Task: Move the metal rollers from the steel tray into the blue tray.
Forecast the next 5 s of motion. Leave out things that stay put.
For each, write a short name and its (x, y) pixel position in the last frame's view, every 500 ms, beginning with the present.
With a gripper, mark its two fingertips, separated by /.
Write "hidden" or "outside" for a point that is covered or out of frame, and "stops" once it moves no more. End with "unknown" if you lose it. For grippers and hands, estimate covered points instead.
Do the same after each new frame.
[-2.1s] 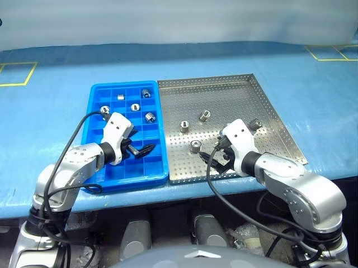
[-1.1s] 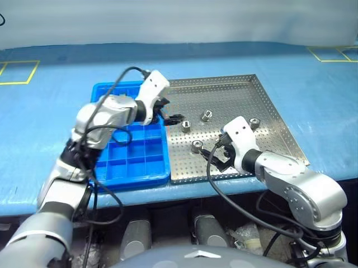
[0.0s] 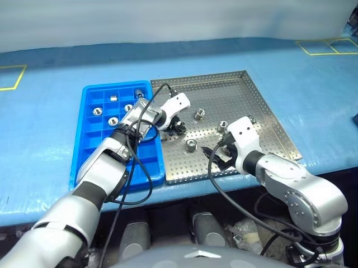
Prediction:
metal roller: (180, 126) (143, 115) hidden hidden hidden (88, 143) hidden hidden hidden hidden hidden
metal roller: (191, 145) (195, 147) (199, 147) (202, 147) (195, 147) (186, 146) hidden hidden hidden hidden (123, 151)
metal roller: (199, 114) hidden hidden (214, 117) (205, 116) (196, 114) (198, 114) (204, 115) (211, 116) stops
metal roller: (223, 126) (228, 128) (234, 130) (237, 132) hidden (218, 125) (222, 127) (228, 129) (235, 131) stops
metal roller: (228, 150) hidden hidden (242, 153) hidden (224, 146) (228, 147) (233, 150) (239, 152) stops
metal roller: (250, 120) (254, 123) (259, 126) (263, 127) (254, 124) (244, 119) (246, 120) (253, 123) (260, 127) stops
left gripper: (180, 122)/(186, 130) (140, 111)/(149, 116) (123, 111)/(138, 114) (140, 100)/(163, 105) (176, 110)/(193, 123) (187, 135)/(196, 148) (172, 138)/(179, 146) (145, 133)/(154, 138) (119, 129)/(128, 129) (115, 136)/(126, 135) (127, 131)/(142, 134)
right gripper: (201, 147)/(223, 135) (181, 142)/(201, 126) (172, 142)/(192, 124) (178, 146)/(198, 128) (198, 149)/(219, 135) (209, 151)/(232, 139) (198, 150)/(220, 136) (175, 153)/(194, 134) (153, 155)/(169, 132) (150, 155)/(166, 131) (159, 152)/(176, 131)

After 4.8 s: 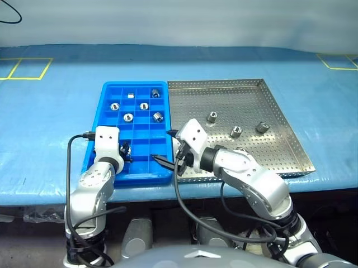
metal roller: hidden hidden (96, 139) (76, 150) (76, 151) (76, 150) (77, 150) (83, 146) (91, 141) (84, 145) (80, 148)
metal roller: (124, 150) (122, 151) hidden (97, 165) (96, 166) (97, 165) (97, 165) hidden (109, 158) (103, 161) (99, 163)
metal roller: (212, 117) (208, 116) (199, 114) (186, 113) (183, 113) (177, 112) (177, 108) (183, 106) (190, 107) (185, 108) (181, 108)
metal roller: (236, 132) hidden (225, 127) (206, 122) (205, 122) (206, 122) (207, 122) (213, 124) (220, 126) (214, 124) (210, 123)
metal roller: (241, 152) hidden hidden (213, 142) (212, 142) (213, 142) (214, 142) hidden hidden hidden (215, 142)
metal roller: (262, 127) (259, 126) (250, 121) (230, 113) (229, 113) (229, 113) (230, 114) (237, 116) (245, 119) (238, 116) (233, 115)
left gripper: (116, 142)/(128, 142) (143, 113)/(162, 122) (186, 104)/(203, 116) (186, 107)/(196, 114) (182, 108)/(190, 113) (176, 107)/(182, 113) (174, 98)/(180, 101) (158, 95)/(168, 99) (183, 100)/(196, 106) (183, 104)/(193, 112) (179, 104)/(188, 111)
right gripper: (152, 155)/(167, 132) (171, 148)/(189, 129) (189, 147)/(210, 133) (194, 149)/(218, 137) (193, 147)/(217, 134) (193, 145)/(217, 133) (191, 145)/(215, 132) (186, 146)/(208, 132) (184, 144)/(205, 130) (187, 146)/(210, 133) (189, 145)/(212, 133)

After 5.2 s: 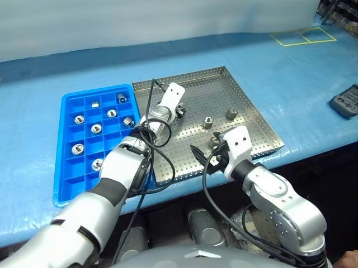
metal roller: (78, 149) (77, 150) (75, 151) hidden (115, 130) (117, 130) (117, 130) hidden (97, 138) (103, 136) (108, 133)
metal roller: (98, 164) (97, 165) (97, 165) (101, 162) (130, 148) (131, 147) (131, 147) hidden (115, 155) (119, 153) (124, 151)
metal roller: (179, 108) (176, 106) (168, 102) (129, 93) (97, 138) (101, 153) (110, 164) hidden (91, 174) hidden hidden
metal roller: (208, 122) (207, 122) (206, 122) (210, 123) (242, 135) (245, 136) (244, 136) hidden (227, 127) (201, 121) (176, 114)
metal roller: (215, 142) (214, 142) (213, 142) hidden (247, 156) (249, 157) (249, 157) hidden (230, 149) (236, 152) (242, 154)
metal roller: (232, 114) (230, 113) (230, 113) (234, 115) (270, 132) (272, 133) (271, 133) (266, 130) hidden hidden hidden
left gripper: (177, 104)/(186, 111) (173, 102)/(182, 105) (165, 100)/(172, 104) (124, 95)/(134, 97) (91, 142)/(102, 145) (93, 158)/(105, 160) (106, 150)/(126, 154) (141, 120)/(165, 132) (176, 142)/(194, 162) (153, 141)/(175, 156) (131, 141)/(155, 150)
right gripper: (190, 145)/(213, 133) (191, 143)/(214, 132) (188, 144)/(211, 132) (175, 143)/(195, 128) (141, 160)/(154, 135) (137, 163)/(149, 137) (150, 156)/(165, 133) (198, 128)/(219, 120) (216, 128)/(233, 124) (192, 122)/(207, 118) (168, 115)/(181, 112)

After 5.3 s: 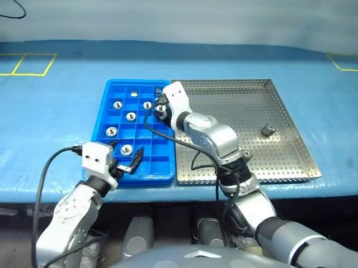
metal roller: (111, 132) hidden hidden (99, 137) (96, 139) (93, 140) (100, 137) (108, 133) (110, 132) (104, 135) (100, 137)
metal roller: (126, 150) hidden hidden hidden hidden (110, 157) hidden (124, 151) (126, 151) (121, 153) (117, 155)
metal roller: hidden hidden hidden hidden hidden (87, 178) (92, 174) hidden (103, 168) (98, 171) (94, 174)
metal roller: (161, 110) (150, 119) (143, 130) hidden hidden (129, 138) (135, 136) (142, 134) (144, 134) hidden hidden
metal roller: (245, 156) hidden hidden hidden hidden (224, 146) (187, 129) (156, 139) (160, 144) (156, 149) (153, 150)
metal roller: (268, 131) (269, 131) (266, 129) (256, 124) (252, 122) (249, 120) (256, 125) (264, 129) (266, 129) hidden hidden
left gripper: (117, 141)/(144, 147) (122, 138)/(147, 145) (137, 131)/(160, 142) (151, 132)/(173, 144) (157, 138)/(177, 153) (162, 144)/(182, 162) (138, 141)/(161, 153) (131, 146)/(154, 160) (139, 138)/(162, 153) (152, 131)/(175, 146) (162, 131)/(183, 145)
right gripper: (154, 112)/(165, 108) (165, 112)/(180, 108) (186, 110)/(204, 106) (206, 123)/(226, 120) (211, 134)/(228, 130) (217, 145)/(230, 140) (180, 131)/(192, 126) (149, 141)/(162, 134) (161, 136)/(175, 124) (204, 116)/(222, 110) (238, 111)/(256, 112)

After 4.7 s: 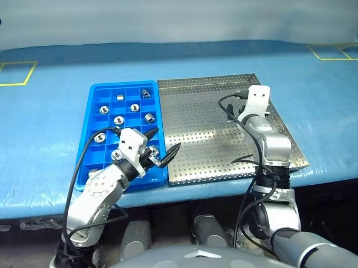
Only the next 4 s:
metal roller: (100, 137) (100, 137) (100, 137) (107, 134) (116, 131) (114, 131) (112, 132) (109, 133) hidden
metal roller: (117, 155) (117, 155) (117, 155) (123, 152) (131, 149) (129, 150) (128, 150) (123, 152) (114, 156)
metal roller: (94, 174) (95, 174) (95, 174) hidden (108, 165) (106, 166) (105, 167) hidden hidden
metal roller: hidden hidden hidden (142, 135) hidden hidden hidden (142, 135) (133, 137)
metal roller: hidden hidden hidden (171, 114) (144, 145) (146, 158) (143, 169) (139, 171) (131, 174)
left gripper: (159, 129)/(181, 143) (163, 132)/(185, 146) (162, 135)/(183, 149) (122, 137)/(147, 149) (97, 152)/(126, 159) (105, 152)/(132, 162) (110, 147)/(136, 159) (123, 122)/(148, 134) (107, 111)/(134, 115)
right gripper: (229, 104)/(250, 104) (244, 115)/(261, 117) (246, 118)/(258, 119) (165, 116)/(176, 111) (137, 150)/(149, 142) (137, 163)/(151, 154) (134, 163)/(154, 150) (163, 125)/(184, 115) (200, 143)/(224, 136)

